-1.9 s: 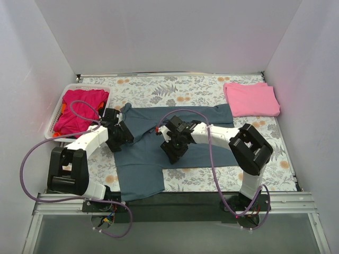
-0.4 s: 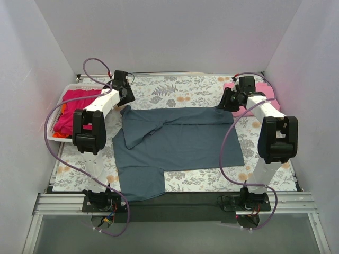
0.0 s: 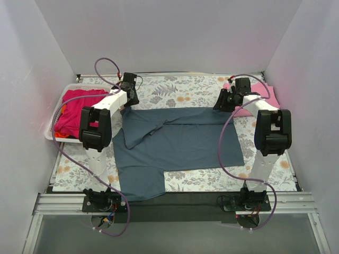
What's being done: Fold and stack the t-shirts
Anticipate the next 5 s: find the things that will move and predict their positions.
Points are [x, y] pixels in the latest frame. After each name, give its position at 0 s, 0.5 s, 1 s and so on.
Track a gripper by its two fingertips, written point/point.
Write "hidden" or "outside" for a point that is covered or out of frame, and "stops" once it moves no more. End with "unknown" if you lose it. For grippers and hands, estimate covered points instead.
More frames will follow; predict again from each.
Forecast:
robot's left gripper: [129, 105]/[134, 104] [126, 105]/[131, 103] [128, 108]/[132, 107] [119, 101]/[121, 100] [118, 102]/[123, 99] [115, 90]/[126, 83] [121, 122]/[131, 115] [140, 122]/[153, 121] [146, 130]/[154, 133] [148, 124]/[154, 127] [149, 124]/[151, 125]
robot's right gripper: [214, 108]/[219, 110] [213, 111]/[218, 112] [213, 112]/[218, 114] [214, 113]/[219, 115] [214, 112]/[219, 114] [216, 100]/[222, 102] [217, 109]/[223, 111] [196, 118]/[201, 118] [199, 120]/[205, 120] stops

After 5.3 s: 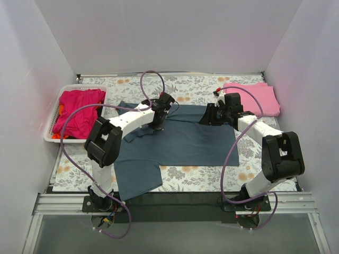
robot's left gripper: [154, 129]/[157, 130] [150, 128]/[163, 130] [122, 139]/[133, 132] [125, 141]/[134, 135] [125, 141]/[134, 136] [126, 141]/[133, 137] [126, 141]/[134, 136] [126, 138]/[134, 134] [129, 137]/[131, 135] [128, 139]/[130, 137] [120, 142]/[134, 135]
robot's right gripper: [200, 122]/[205, 122] [198, 123]/[204, 123] [172, 131]/[178, 131] [160, 131]/[165, 132] [155, 131]/[160, 133] [155, 131]/[159, 133] [154, 132]/[156, 133] [155, 132]/[155, 132] [155, 132]/[155, 132] [155, 128]/[155, 128] [161, 135]/[165, 136]

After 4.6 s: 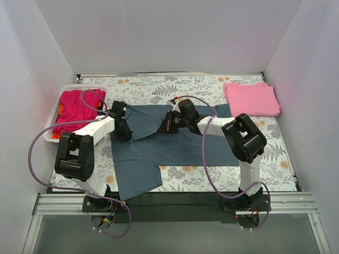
robot's left gripper: [127, 141]/[130, 139] [120, 138]/[134, 131] [126, 124]/[135, 119] [118, 134]/[126, 129] [116, 116]/[126, 109] [118, 115]/[126, 110] [119, 111]/[123, 108] [116, 111]/[118, 110] [114, 111]/[116, 109] stops
robot's right gripper: [156, 131]/[157, 132] [167, 131]/[173, 132] [212, 109]/[218, 111] [219, 116]/[224, 119] [214, 109]/[220, 111] [210, 110]/[215, 112] [212, 113]/[217, 115] [216, 113]/[221, 116] [220, 112]/[225, 115] [223, 103]/[226, 105] [222, 106]/[224, 107]

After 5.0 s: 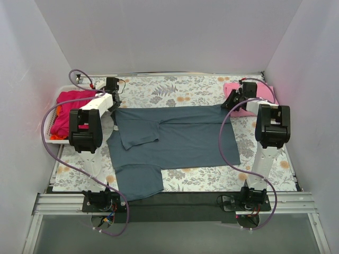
robot's left gripper: [111, 110]/[113, 108] [111, 109]/[114, 106] [108, 102]/[117, 93] [118, 131]/[128, 123] [119, 147]/[129, 139] [124, 148]/[132, 142] [123, 149]/[132, 142] [126, 147]/[129, 145] [126, 145]/[128, 144] [126, 149]/[128, 147] [120, 148]/[129, 141]
robot's right gripper: [222, 106]/[224, 107] [226, 104]/[228, 106] [225, 92]/[228, 94] [202, 115]/[206, 116] [170, 133]/[175, 133] [159, 137]/[164, 138] [155, 137]/[159, 138] [156, 138]/[157, 138] [156, 135]/[156, 135] [156, 136]/[158, 136] [173, 126]/[179, 125]

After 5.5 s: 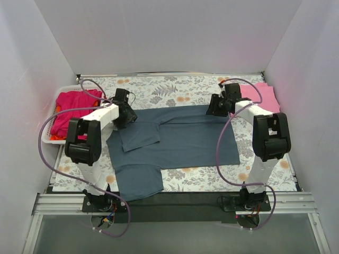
dark blue-grey t-shirt: [167, 144] [165, 132] [165, 128] [165, 128] [165, 128] [165, 128] [165, 128] [166, 131] stops
robot's left gripper: [125, 127]/[134, 121] [125, 110]/[133, 104] [121, 107]/[134, 99] [114, 146]/[125, 137] [123, 165]/[132, 158] [126, 174]/[137, 167] [125, 158]/[135, 152] [131, 172]/[143, 168] [116, 159]/[126, 151] [111, 158]/[120, 150] [117, 155]/[120, 153]
robot's right gripper: [206, 113]/[213, 114] [207, 103]/[214, 105] [214, 100]/[223, 103] [224, 138]/[233, 140] [220, 144]/[227, 146] [226, 141]/[233, 144] [222, 141]/[229, 143] [222, 140]/[229, 142] [225, 140]/[233, 142] [228, 144]/[236, 146] [230, 147]/[239, 149]

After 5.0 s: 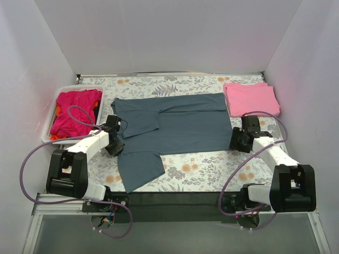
dark blue-grey t-shirt: [167, 132] [167, 132] [167, 132] [167, 132] [166, 132] [165, 128] [165, 124] stops
robot's left gripper: [117, 155]/[120, 153] [118, 155]/[120, 154] [118, 156]/[120, 154] [118, 156]/[121, 155] [118, 156]/[120, 154] [118, 143]/[119, 142] [116, 136]/[118, 135] [117, 135]/[119, 133] [116, 133]/[118, 132] [113, 132]/[120, 126] [111, 142]/[124, 130]
robot's right gripper: [231, 147]/[239, 150] [232, 148]/[238, 150] [231, 143]/[238, 145] [233, 146]/[238, 148] [236, 145]/[237, 145] [235, 126]/[236, 126] [234, 118]/[235, 118] [232, 120]/[233, 120] [231, 119]/[233, 119] [228, 119]/[233, 121] [211, 119]/[223, 121]

